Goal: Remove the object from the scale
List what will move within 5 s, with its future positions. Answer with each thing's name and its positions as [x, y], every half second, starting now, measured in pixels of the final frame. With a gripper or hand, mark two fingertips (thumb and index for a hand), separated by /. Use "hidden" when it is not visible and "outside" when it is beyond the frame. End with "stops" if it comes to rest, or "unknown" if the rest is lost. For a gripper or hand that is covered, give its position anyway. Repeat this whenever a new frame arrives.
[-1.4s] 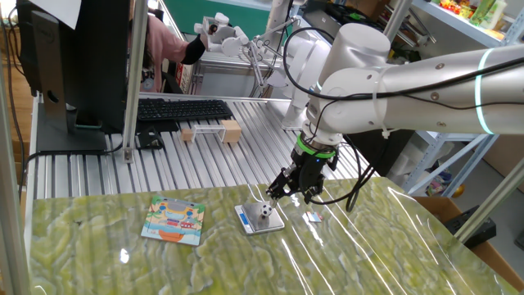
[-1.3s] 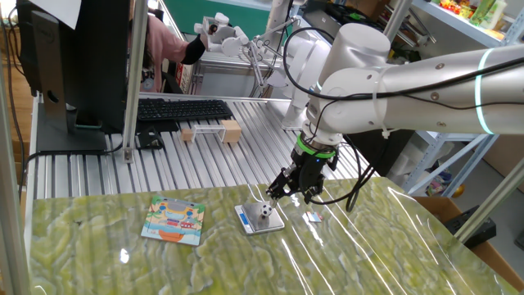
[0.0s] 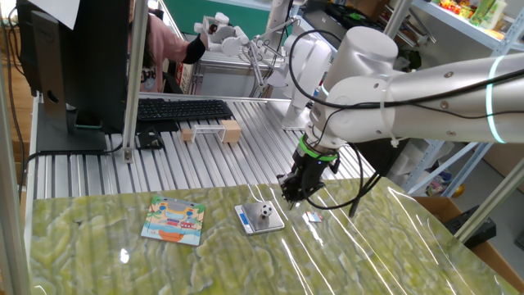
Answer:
gripper: [286, 209]/[288, 209] [286, 202]/[286, 202] [286, 196]/[286, 196] [286, 187]/[286, 187] [288, 187]/[288, 187] [291, 183]/[291, 183] [290, 183]/[290, 183] [287, 187]/[287, 187] [283, 190]/[283, 190] [281, 191]/[281, 191] [279, 194]/[279, 194]

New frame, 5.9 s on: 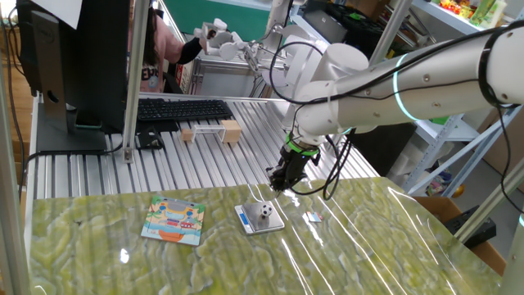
operator's hand: [206, 35]/[213, 33] [205, 36]/[212, 33] [205, 37]/[211, 34] [205, 37]/[211, 34] [204, 37]/[211, 34] [204, 37]/[211, 34] [204, 36]/[211, 33] [205, 31]/[212, 28] [206, 26]/[213, 23] [206, 23]/[212, 20] [207, 18]/[214, 15]

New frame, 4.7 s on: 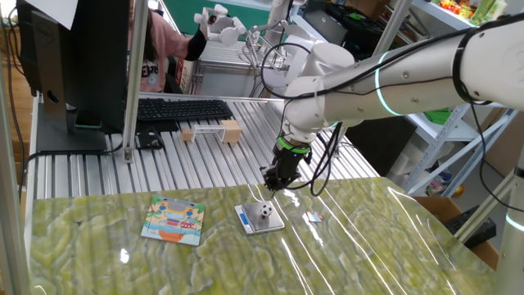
operator's hand: [206, 21]/[213, 18] [208, 17]/[214, 13] stops

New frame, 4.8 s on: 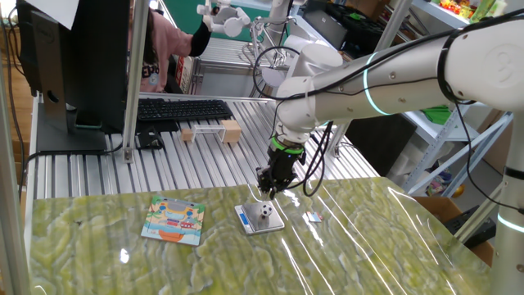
gripper: [264, 201]/[270, 200] [265, 201]/[271, 201] [261, 202]/[273, 201] [263, 203]/[275, 203] [262, 205]/[274, 205] [262, 207]/[274, 206] [262, 208]/[273, 208] stops

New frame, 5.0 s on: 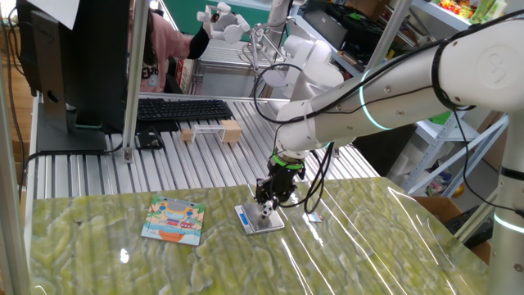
small toy soccer ball: [265, 211] [265, 211] [265, 211] [266, 211] [266, 211] [268, 210] [270, 210] [270, 216] [270, 227] [270, 239] [268, 246]
gripper: [261, 211]/[273, 210] [261, 211]/[272, 211] [261, 212]/[272, 211] [261, 212]/[272, 211] [262, 212]/[271, 211] [263, 211]/[272, 211] [266, 213]/[276, 212] [265, 219]/[275, 219] [264, 231]/[274, 231] [263, 244]/[273, 244] [262, 246]/[272, 245]

